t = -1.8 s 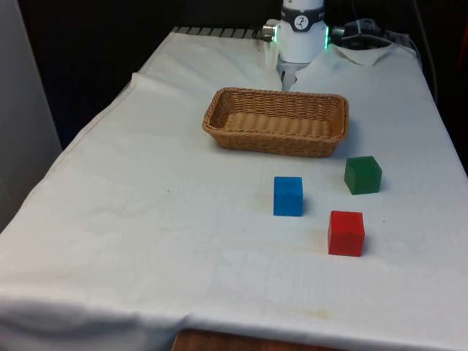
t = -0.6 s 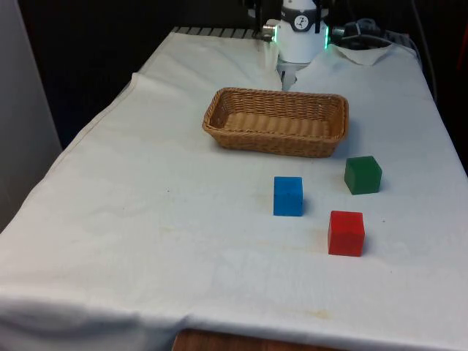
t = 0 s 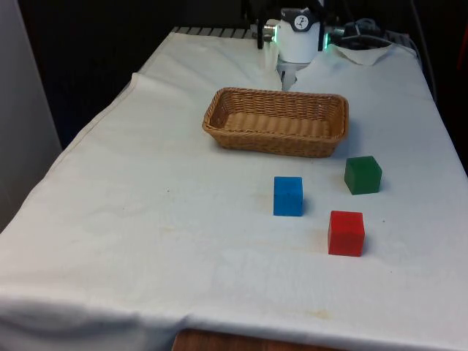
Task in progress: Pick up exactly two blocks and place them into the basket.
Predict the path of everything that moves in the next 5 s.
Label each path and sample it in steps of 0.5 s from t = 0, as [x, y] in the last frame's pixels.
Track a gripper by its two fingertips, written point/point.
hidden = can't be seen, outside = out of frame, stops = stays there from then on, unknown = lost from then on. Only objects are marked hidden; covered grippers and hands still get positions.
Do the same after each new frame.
blue block: [288, 196] [288, 196] [288, 196] [288, 196] [288, 196] [288, 196] [288, 196] [288, 196] [289, 192] [292, 170] [289, 146]
robot gripper: [260, 48]/[320, 50] [264, 78]/[325, 82] [262, 107]/[322, 112] [259, 137]/[319, 142] [258, 165]/[316, 170] [262, 187]/[318, 188] [262, 203]/[316, 203] [263, 207]/[312, 207] [272, 206]/[305, 206] [274, 185]/[308, 185] [271, 161]/[305, 161]

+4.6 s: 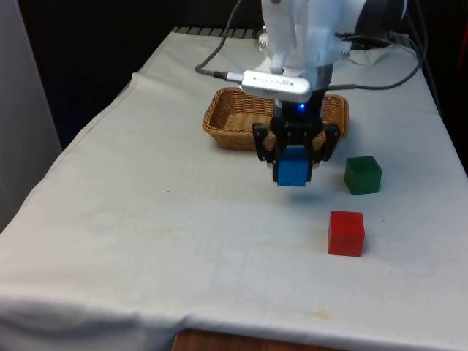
blue block: [292, 166] [288, 142] [283, 117] [279, 93] [274, 87] [270, 84] [267, 93] [263, 102] [259, 109] [257, 114] [257, 114]
robot gripper: [275, 181]/[309, 181] [271, 156]/[304, 156] [266, 131]/[299, 131] [262, 106]/[295, 106] [258, 99]/[289, 100] [254, 95]/[284, 97] [252, 104]/[280, 105] [249, 110]/[278, 111] [243, 108]/[281, 109] [246, 97]/[291, 99] [272, 83]/[320, 83]

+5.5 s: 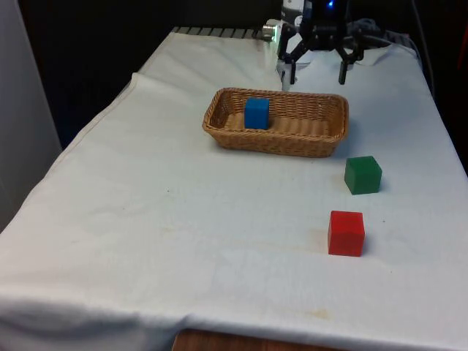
green block: [363, 175] [363, 175] [363, 175] [363, 175] [363, 175] [363, 175] [361, 175] [364, 158] [364, 128] [352, 106] [330, 101]
robot gripper: [292, 83]/[341, 83] [312, 97]/[363, 98] [328, 118]/[380, 117] [343, 141]/[394, 140] [339, 163]/[389, 161] [336, 179]/[381, 176] [342, 183]/[376, 180] [347, 167]/[377, 164] [347, 137]/[379, 134] [336, 116]/[367, 113] [315, 110]/[344, 108]

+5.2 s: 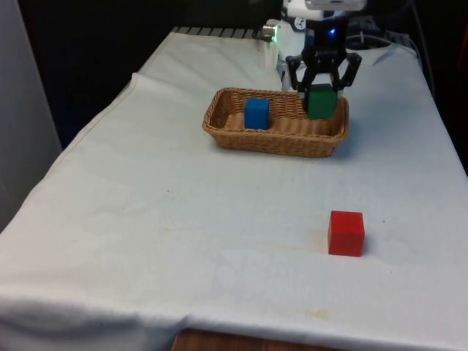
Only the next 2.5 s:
green block: [320, 102] [299, 113] [289, 119] stops
robot gripper: [306, 110]/[334, 109] [285, 120]/[312, 120] [271, 124]/[304, 124] [266, 122]/[307, 121] [271, 112]/[316, 110] [277, 102]/[324, 99]

